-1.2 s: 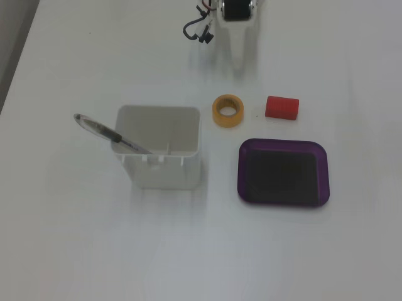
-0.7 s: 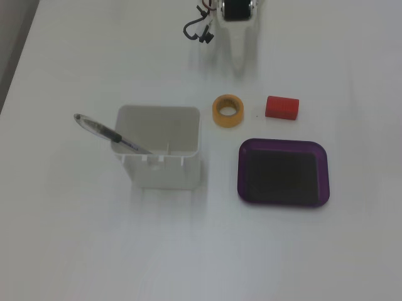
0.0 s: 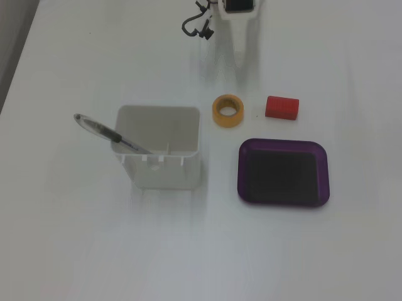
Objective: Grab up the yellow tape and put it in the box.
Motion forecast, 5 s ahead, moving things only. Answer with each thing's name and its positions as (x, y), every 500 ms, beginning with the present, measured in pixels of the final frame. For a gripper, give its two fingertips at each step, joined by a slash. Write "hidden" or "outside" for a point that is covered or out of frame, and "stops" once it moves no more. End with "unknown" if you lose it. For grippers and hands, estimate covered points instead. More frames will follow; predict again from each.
yellow tape roll: (228, 111) (228, 111) (228, 111) (228, 111) (226, 110) (239, 93) (280, 69) (299, 99) (291, 141) (275, 155) (267, 158)
gripper: (238, 58)/(239, 59) (239, 55)/(241, 63) (238, 79)/(239, 95) (224, 82)/(223, 97) (224, 83)/(223, 99) (225, 80)/(225, 80) (288, 49)/(288, 49) (311, 81)/(311, 81) (291, 137)/(291, 137) (270, 144)/(270, 144) (272, 144)/(271, 145)

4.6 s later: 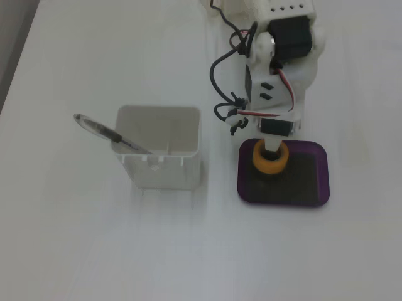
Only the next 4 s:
yellow tape roll: (271, 157) (266, 159) stops
gripper: (272, 144)/(272, 144) (270, 144)/(270, 145) (272, 128)/(269, 147) (270, 44)/(268, 58) (232, 44)/(230, 52) (229, 68)/(227, 74) (229, 67)/(229, 67) stops

